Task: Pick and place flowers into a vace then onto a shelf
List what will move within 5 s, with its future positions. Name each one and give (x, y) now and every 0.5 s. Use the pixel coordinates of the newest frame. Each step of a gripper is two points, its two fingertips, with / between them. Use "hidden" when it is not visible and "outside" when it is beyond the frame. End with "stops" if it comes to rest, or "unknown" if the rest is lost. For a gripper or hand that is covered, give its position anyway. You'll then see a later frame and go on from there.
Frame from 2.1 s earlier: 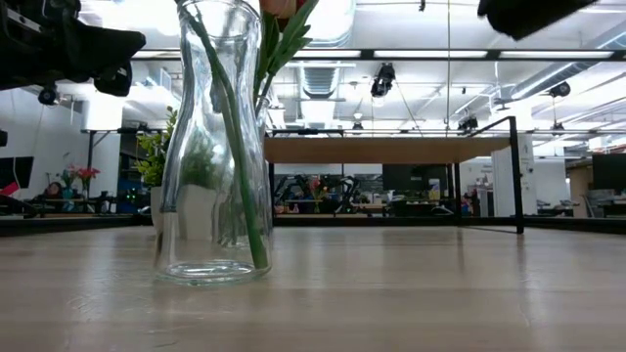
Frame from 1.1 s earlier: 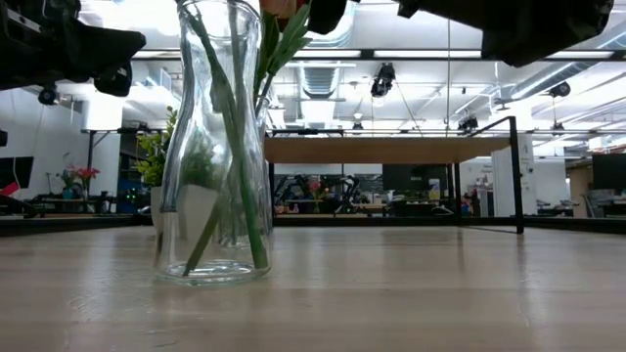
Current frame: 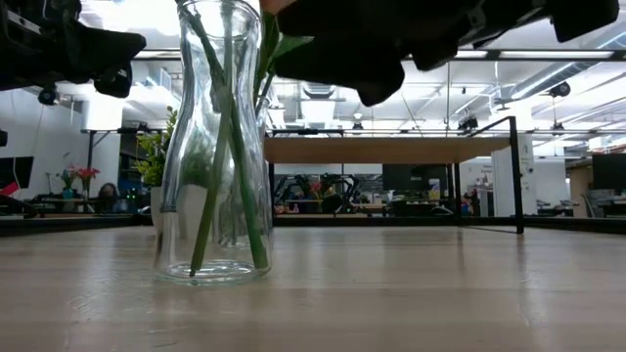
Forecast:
clear glass vase: (214, 140) (214, 140) (214, 140) (214, 140) (240, 102) (283, 38) (348, 4) (414, 35) (425, 81) (430, 98) (430, 101)
leafy green flower stem: (227, 105) (227, 105) (227, 105) (227, 105) (245, 76) (274, 29) (338, 0) (413, 16) (423, 49) (427, 65) (427, 68)
red and yellow tulip stem: (226, 103) (226, 103) (226, 103) (226, 103) (256, 75) (307, 28) (369, 0) (418, 17) (419, 49) (416, 64) (416, 67)
robot's right gripper: (282, 26)/(277, 65) (269, 66)/(271, 97) (215, 51)/(230, 94) (158, 65)/(191, 101) (167, 75)/(194, 100) (186, 6)/(200, 36) outside (386, 5)/(397, 13) (410, 76)/(422, 79) (410, 92)/(422, 95) (409, 94)/(424, 98)

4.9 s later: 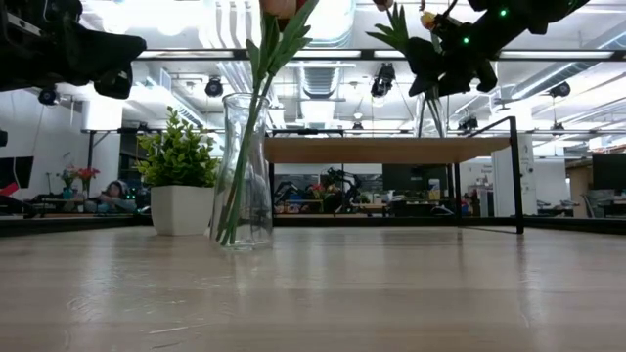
red and yellow tulip stem: (416, 67) (415, 67) (405, 66) (429, 69) stops
robot's right gripper: (410, 94)/(423, 97) (404, 92)/(425, 98) (413, 44)/(431, 62) (435, 44)/(456, 54) (433, 32)/(449, 48) (457, 20)/(458, 46) (423, 80)/(425, 94) (307, 113)/(340, 124) (231, 106)/(275, 123) (221, 129)/(262, 141) (226, 131)/(246, 137)

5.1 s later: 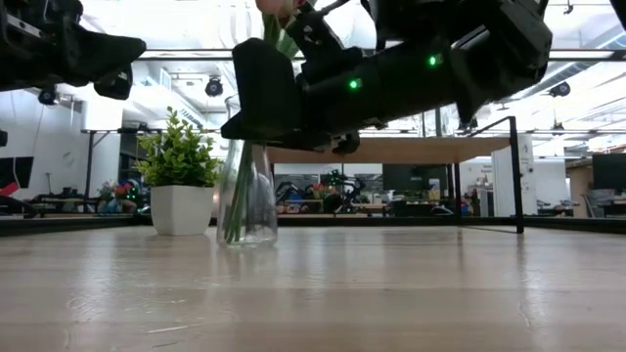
clear glass vase: (246, 171) (290, 70) (307, 82) (311, 95) (314, 100) (315, 101) (312, 101) stops
pink and red tulips: (257, 110) (295, 32) (314, 47) (318, 60) stops
robot's right gripper: (227, 128)/(246, 134) (275, 23)/(291, 32) (296, 60)/(310, 67) (300, 74)/(313, 80) (305, 85)/(318, 90) (300, 86)/(321, 94) (289, 80)/(319, 91) (295, 77)/(327, 83) (321, 63)/(351, 73) (388, 33)/(372, 61) (453, 61)/(446, 68)

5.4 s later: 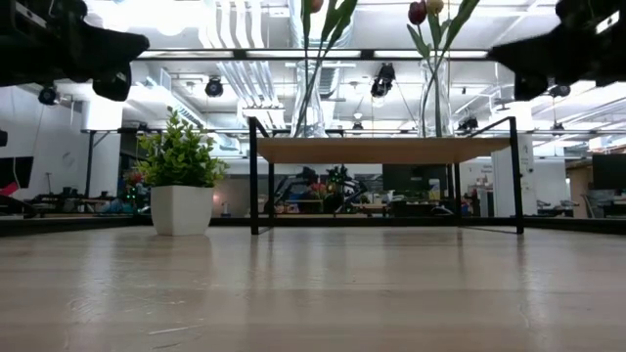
robot's left gripper: (143, 50)/(143, 49) (149, 69)/(148, 69) (149, 78)/(149, 78) stops
robot's right gripper: (489, 53)/(488, 53) (493, 87)/(492, 87) (489, 95)/(489, 95) stops

